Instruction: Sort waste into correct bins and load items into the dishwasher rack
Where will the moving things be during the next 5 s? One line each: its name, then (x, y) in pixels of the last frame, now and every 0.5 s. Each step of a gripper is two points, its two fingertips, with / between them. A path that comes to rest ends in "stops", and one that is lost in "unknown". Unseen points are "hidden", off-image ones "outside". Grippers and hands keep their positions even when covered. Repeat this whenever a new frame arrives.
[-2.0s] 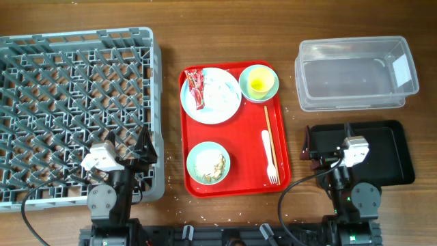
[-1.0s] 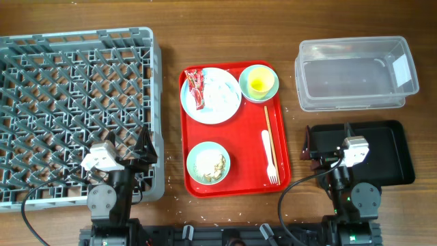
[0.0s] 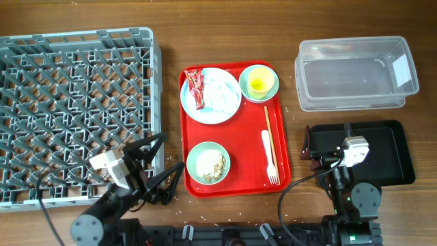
crumpled white napkin: (221, 93) (221, 93) (221, 93) (221, 93) (221, 93) (221, 90) (228, 71) (256, 65) (303, 73) (351, 80) (354, 81)
robot's left gripper: (163, 134)/(181, 160) (128, 119)/(162, 115) (107, 128)/(139, 110) stops
robot's right gripper: (308, 127)/(344, 123) (308, 127)/(344, 123) (308, 127)/(344, 123) (291, 138)/(294, 138) (272, 107)/(290, 109) (207, 99)/(227, 95) (223, 103)/(224, 103) (319, 44)/(320, 44) (294, 36)/(319, 44) (205, 96)/(224, 98) (232, 85)/(232, 85)

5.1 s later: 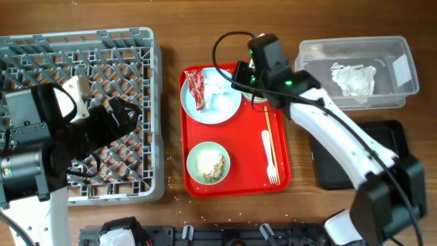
red wrapper: (195, 88) (195, 89) (199, 92) (208, 98) (208, 98) (208, 98) (302, 32) (343, 68) stops
crumpled white napkin: (217, 90) (217, 90) (224, 87) (243, 80) hidden (355, 79) hidden (355, 79) stops
robot's right gripper: (233, 75)/(237, 77) (206, 103)/(219, 105) (219, 103)/(219, 103) (329, 48)/(329, 48) (299, 43)/(325, 52) (204, 114)/(228, 104) (287, 51)/(287, 52) (314, 55)/(336, 69) (228, 87)/(258, 80) (241, 86)/(253, 84) (237, 77)/(252, 75)

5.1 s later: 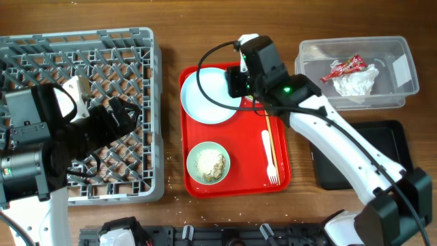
mint green bowl: (208, 163) (208, 163) (208, 163) (208, 163) (207, 164) (206, 164) (213, 163) (243, 159) (252, 152) (302, 137) (362, 139)
rice and food scraps: (210, 165) (210, 165) (210, 165) (210, 165) (209, 165) (208, 166) (215, 165) (244, 161) (253, 155) (303, 140) (366, 144)
robot's right gripper: (225, 76)/(240, 73) (196, 146)/(211, 144) (184, 162)/(199, 163) (184, 162)/(197, 163) (189, 163)/(200, 164) (187, 152)/(198, 152) (189, 165)/(200, 164) (219, 155)/(228, 155) (227, 161)/(227, 161) (293, 122)/(294, 122) (355, 125)/(355, 126)

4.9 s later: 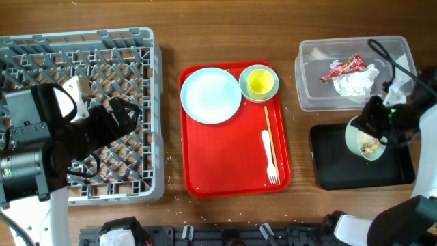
mint green bowl: (365, 139) (349, 141) (359, 135) (357, 129) (339, 128) (306, 132) (236, 148) stops
rice and food scraps: (369, 142) (355, 152) (358, 157) (361, 156) stops
robot's left gripper: (106, 128)/(138, 109) (106, 128)/(138, 109) (106, 128)/(138, 109) (106, 128)/(138, 109) (106, 128)/(138, 109) (106, 128)/(138, 110) (106, 128)/(138, 109) (106, 128)/(138, 109) (111, 129)/(140, 107) (214, 145)/(242, 143) (244, 156)/(261, 160)
robot's right gripper: (352, 123)/(352, 123) (350, 127)/(350, 127) (369, 125)/(369, 125) (376, 116)/(376, 116) (369, 123)/(369, 123) (290, 131)/(290, 131) (211, 147)/(224, 148) (294, 84)/(324, 104) (331, 81)/(361, 105) stops

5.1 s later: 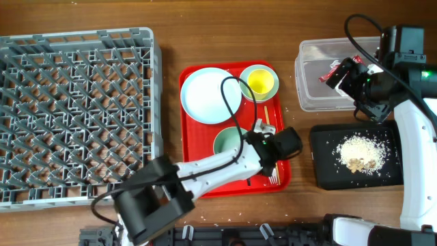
light blue plate: (211, 96) (211, 96) (211, 96) (211, 96) (211, 96) (211, 96) (211, 96) (211, 96) (207, 111) (207, 140) (216, 149)
mint green bowl: (234, 148) (229, 149) (92, 60) (71, 85) (70, 101) (70, 114) stops
robot's left gripper: (245, 158)/(259, 162) (249, 155)/(249, 155) (99, 50)/(99, 50) (57, 76)/(57, 76) (40, 109)/(34, 100) (75, 91)/(75, 91) (54, 117)/(54, 117) (193, 89)/(210, 86) (222, 109)/(230, 111) (243, 158)/(243, 158) (247, 156)/(256, 159)

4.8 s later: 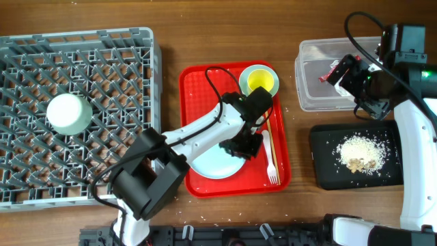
light blue plate: (216, 150) (215, 147) (207, 114) (130, 36) (87, 49) (54, 58) (103, 27) (103, 30) (119, 42) (122, 44) (122, 44)
robot's left gripper: (243, 157)/(249, 159) (243, 159)/(245, 160) (253, 132)/(253, 132) (128, 23)/(128, 23) (62, 33)/(62, 33) (40, 45)/(40, 45) (103, 12)/(103, 12) outside (102, 33)/(114, 12) (163, 98)/(189, 88) (163, 115)/(177, 108)

